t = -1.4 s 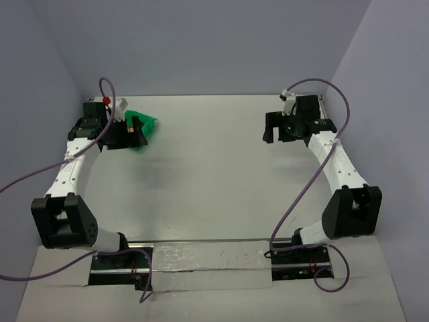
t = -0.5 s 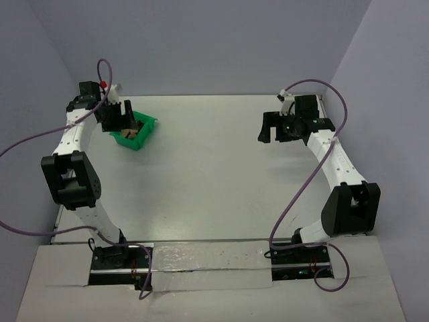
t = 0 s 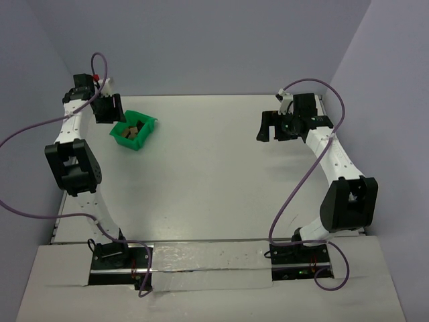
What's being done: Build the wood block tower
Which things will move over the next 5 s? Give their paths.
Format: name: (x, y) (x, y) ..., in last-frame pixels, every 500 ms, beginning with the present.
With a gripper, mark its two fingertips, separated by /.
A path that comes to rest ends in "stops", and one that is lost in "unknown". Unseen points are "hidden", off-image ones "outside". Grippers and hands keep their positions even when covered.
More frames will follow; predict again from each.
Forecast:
green plastic bin: (133, 130) (135, 131) (136, 131) (151, 140) (176, 154) (196, 168) (205, 177) (204, 178) (206, 175) (208, 174) (216, 183)
long tan wood block: (132, 135) (133, 136) (133, 136) hidden hidden hidden hidden hidden hidden hidden (188, 165)
tan wood cube: (133, 130) hidden hidden hidden hidden hidden hidden hidden hidden (181, 170) (181, 170)
dark brown arch block: (139, 125) hidden hidden hidden hidden hidden hidden hidden hidden (200, 148) (200, 148)
left gripper: (113, 123)/(126, 121) (126, 127)/(136, 127) (138, 131)/(146, 133) (156, 141)/(161, 143) (176, 155)/(180, 155) (192, 168)/(195, 168) (199, 177)/(202, 176) (199, 174)/(202, 173) (199, 169)/(202, 168) (199, 168)/(202, 166) (209, 175)/(212, 174)
right gripper: (259, 141)/(277, 140) (259, 140)/(277, 140) (259, 140)/(277, 139) (263, 141)/(281, 140) (270, 143)/(289, 143) (276, 146)/(295, 145) (281, 149)/(300, 148) (283, 151)/(303, 151) (283, 153)/(303, 153) stops

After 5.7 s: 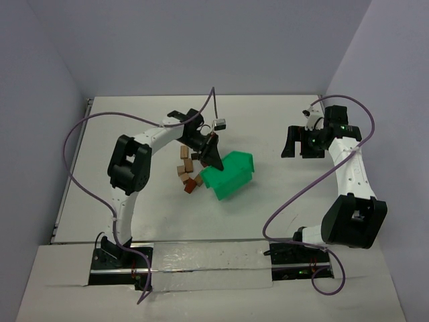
green plastic bin: (228, 175) (191, 130) (113, 124) (104, 125) stops
left gripper: (221, 170)/(224, 169) (188, 136)/(194, 135) (124, 121)/(129, 119) (116, 121)/(122, 119) (117, 116)/(125, 115) (115, 103)/(128, 104) (171, 135)/(183, 133) (173, 141)/(184, 145) (173, 150)/(187, 152) (177, 151)/(189, 152) (181, 150)/(189, 152)
right gripper: (282, 158)/(302, 158) (282, 150)/(302, 151) (273, 147)/(292, 145) (272, 147)/(290, 144) (271, 145)/(289, 142) (270, 142)/(288, 139) (266, 143)/(286, 141) (267, 150)/(287, 147) stops

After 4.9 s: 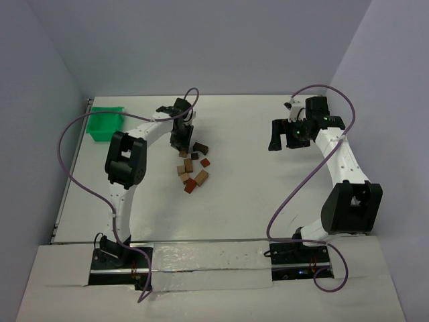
long tan wood block: (183, 151) (191, 148) (191, 150) (189, 154) (188, 158) (194, 173) (199, 169) (180, 156) (191, 160) (200, 164) (201, 164)
long tan wood block: (188, 165) (188, 165) (187, 166) (186, 167) (185, 168) (180, 180) stops
long tan wood block: (201, 178) (201, 178) (201, 179) (200, 180) (200, 181) (203, 183) (208, 187) stops
tan wood cube: (181, 170) (181, 170) (180, 171) (179, 172) (178, 173) (172, 184) stops
tan wood cube: (185, 178) (185, 178) (185, 178) (185, 178) (185, 178) (178, 191) stops
small red-brown block: (205, 162) (205, 162) (209, 168) (213, 176) (218, 183) stops
dark brown arch block: (200, 148) (204, 150) (212, 155) (221, 161) (230, 167) stops
small dark brown block: (194, 156) (194, 156) (195, 158) (196, 161) (196, 164) (199, 166) hidden (166, 150) hidden hidden hidden
left gripper: (179, 151)/(188, 152) (187, 146)/(194, 150) (187, 149)/(195, 153) (185, 154)/(194, 157) (183, 158)/(193, 160) (189, 172)/(198, 176) (194, 168)/(203, 172) (174, 156)/(184, 157) (186, 161)/(196, 161) (195, 165)/(206, 165) (186, 166)/(208, 166)

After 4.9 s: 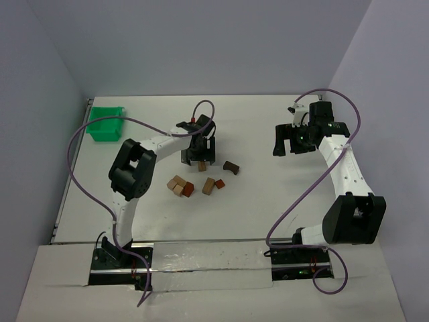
tan wood cube: (178, 191) (178, 191) (178, 191) (178, 191) (178, 191) (178, 193) (187, 168) (187, 160) (190, 162) (196, 161) (200, 161)
left gripper: (190, 165)/(212, 164) (166, 176)/(184, 178) (167, 182)/(183, 188) (168, 186)/(183, 194) (169, 187)/(182, 195) (170, 188)/(180, 196) (182, 172)/(194, 164) (183, 163)/(193, 156) (185, 165)/(195, 158) (191, 166)/(202, 159) (194, 166)/(206, 160)

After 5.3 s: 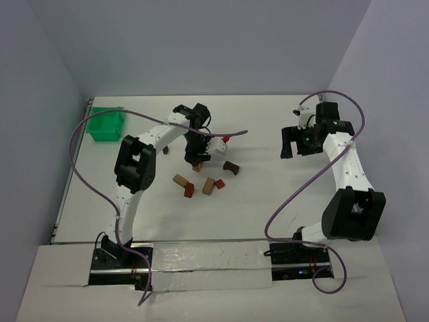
long tan wood block: (198, 165) (198, 166) (197, 167) (197, 168) (197, 168) (197, 168) (197, 168) (197, 168) (200, 165) (205, 161) (208, 160)
tan wood cube: (200, 162) (199, 163) (199, 164) (199, 164) (199, 165) (198, 166) (198, 166) (198, 166) (201, 164) (206, 160) (208, 158)
left gripper: (195, 166)/(207, 160) (194, 167)/(206, 162) (192, 169)/(204, 165) (191, 172)/(206, 164) (191, 175)/(208, 161) (192, 176)/(210, 160) (195, 175)/(211, 160) (195, 173)/(206, 164) (198, 170)/(209, 164) (204, 167)/(215, 159) (206, 166)/(217, 158)

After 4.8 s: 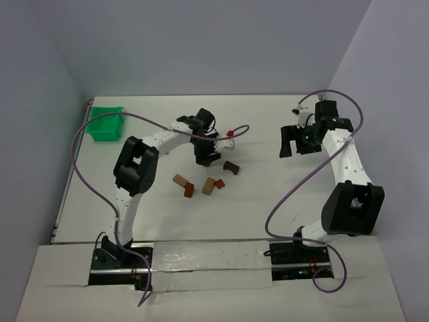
left gripper: (206, 166)/(217, 158) (206, 166)/(217, 158) (206, 167)/(219, 160) (204, 168)/(219, 159) (194, 155)/(208, 147) (167, 145)/(178, 142) (163, 148)/(174, 150) (157, 160)/(168, 163) (159, 167)/(169, 170) stops
right gripper: (281, 158)/(299, 154) (281, 158)/(299, 154) (281, 158)/(299, 154) (280, 157)/(298, 153) (278, 153)/(296, 149) (269, 147)/(286, 143) (251, 148)/(267, 142) (238, 158)/(253, 150) (231, 164)/(241, 158) (228, 168)/(239, 162) (227, 169)/(237, 165)

